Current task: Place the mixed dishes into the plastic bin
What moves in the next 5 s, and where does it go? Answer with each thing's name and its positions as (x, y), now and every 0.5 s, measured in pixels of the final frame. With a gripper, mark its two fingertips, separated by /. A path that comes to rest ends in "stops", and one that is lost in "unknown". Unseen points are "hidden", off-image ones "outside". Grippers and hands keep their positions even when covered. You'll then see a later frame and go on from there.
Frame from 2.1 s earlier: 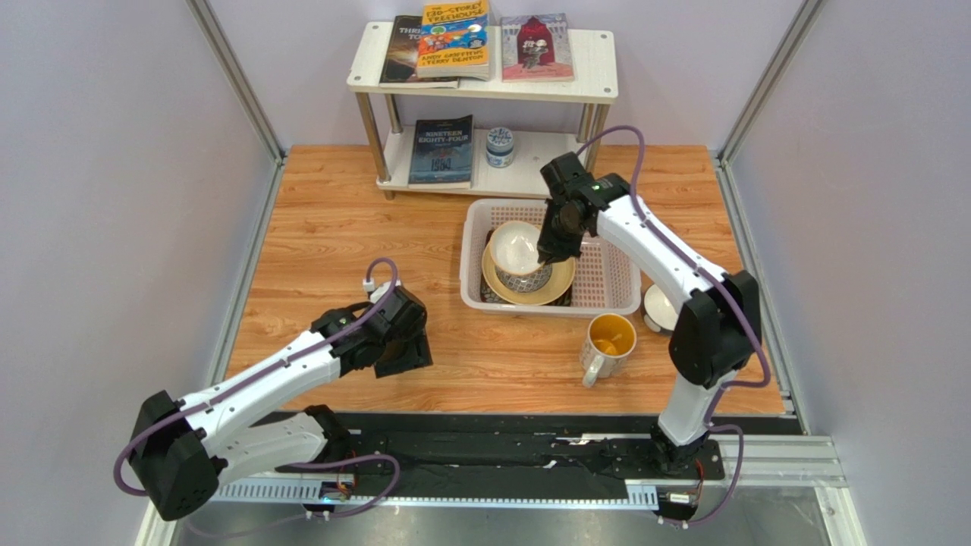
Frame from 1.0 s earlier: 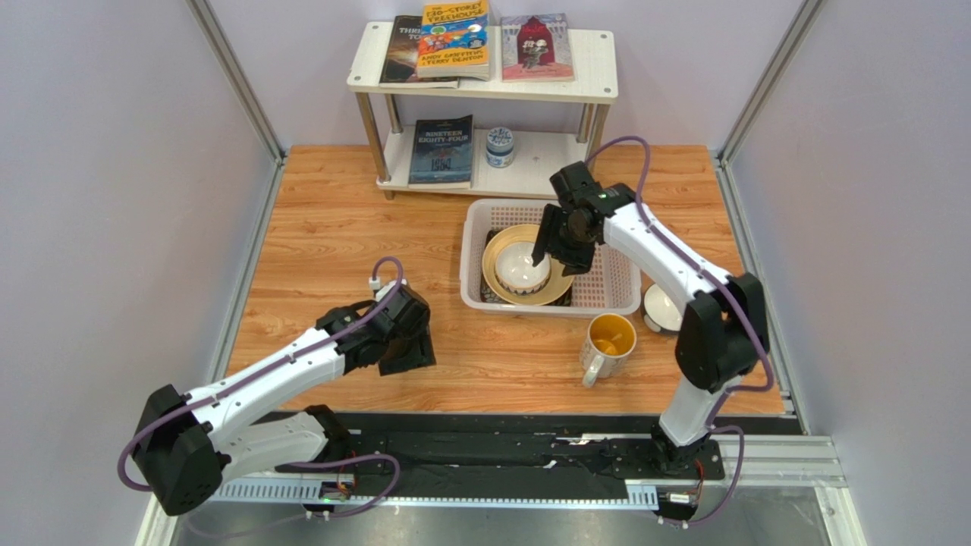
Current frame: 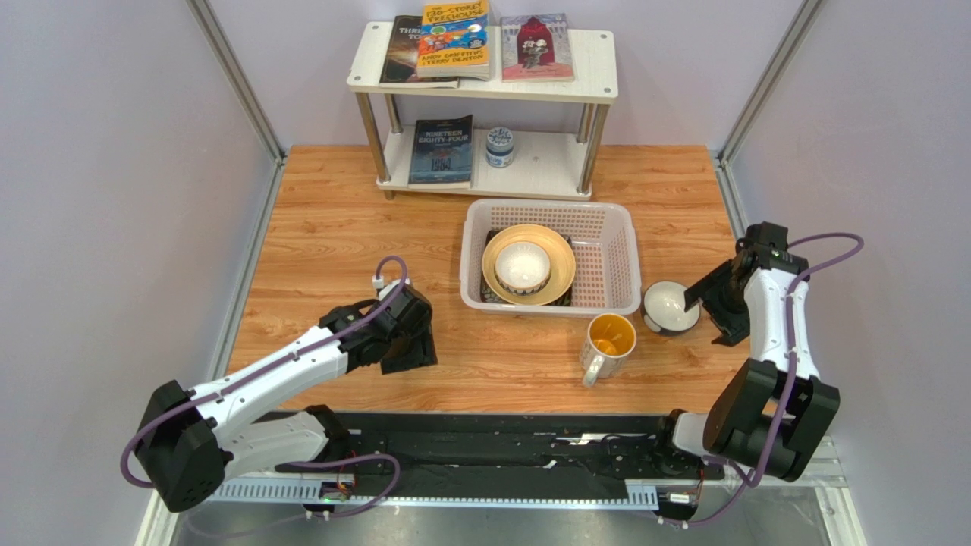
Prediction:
dark bowl with white interior: (669, 308) (669, 308) (673, 295) (680, 248) (570, 243) (533, 252) (522, 259) stops
robot's right gripper: (689, 310)/(714, 339) (679, 322)/(696, 341) (691, 331)/(692, 332) (703, 265)/(703, 265) (596, 246)/(597, 247) (555, 252)/(556, 252) (549, 265)/(550, 265) (539, 261)/(558, 266) (559, 262)/(592, 272) (619, 314)/(655, 330) (619, 345)/(650, 359)

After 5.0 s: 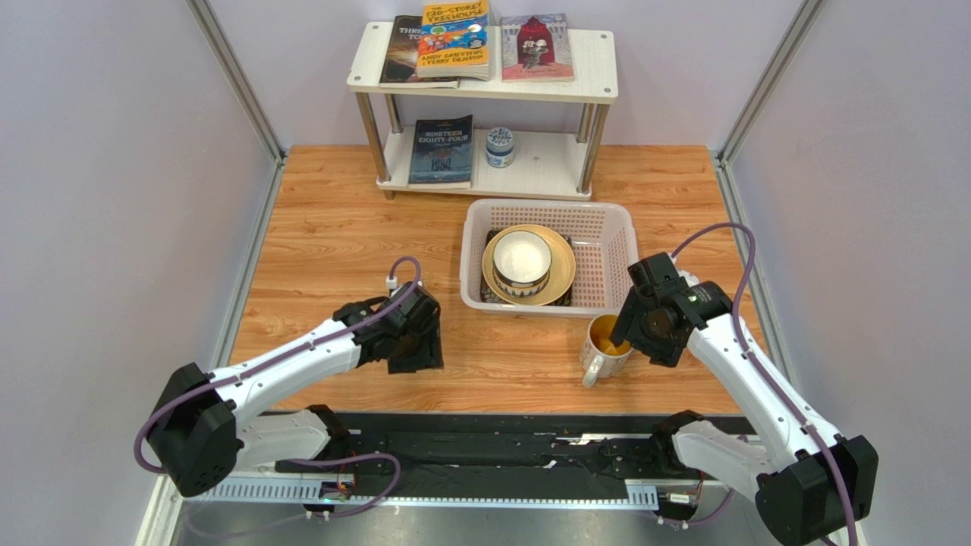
white mug with yellow interior: (608, 346) (607, 352) (623, 327) (594, 241) (599, 258) (602, 268) (601, 271) (598, 271) stops
robot's right gripper: (619, 344)/(651, 358) (629, 356)/(632, 357) (647, 329)/(650, 330) (621, 236)/(624, 236) (630, 244)/(633, 245) (622, 266)/(625, 266) (623, 267)/(626, 267) (615, 270)/(622, 271) (608, 261)/(634, 267) (608, 277)/(632, 283) (609, 275)/(611, 276)

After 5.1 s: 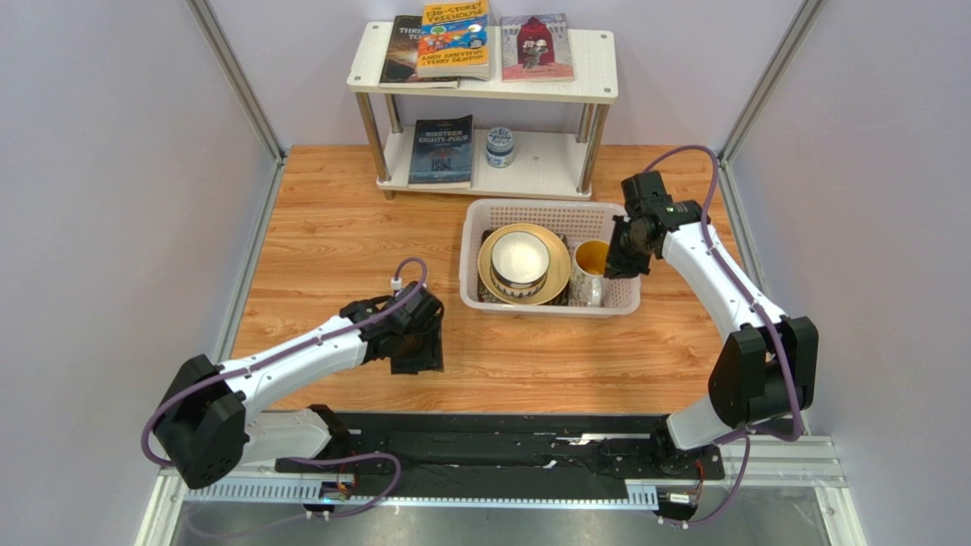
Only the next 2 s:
robot's right gripper: (608, 274)/(611, 275) (610, 274)/(615, 276) (604, 263)/(620, 271) (609, 331)/(626, 341) (612, 334)/(629, 346)

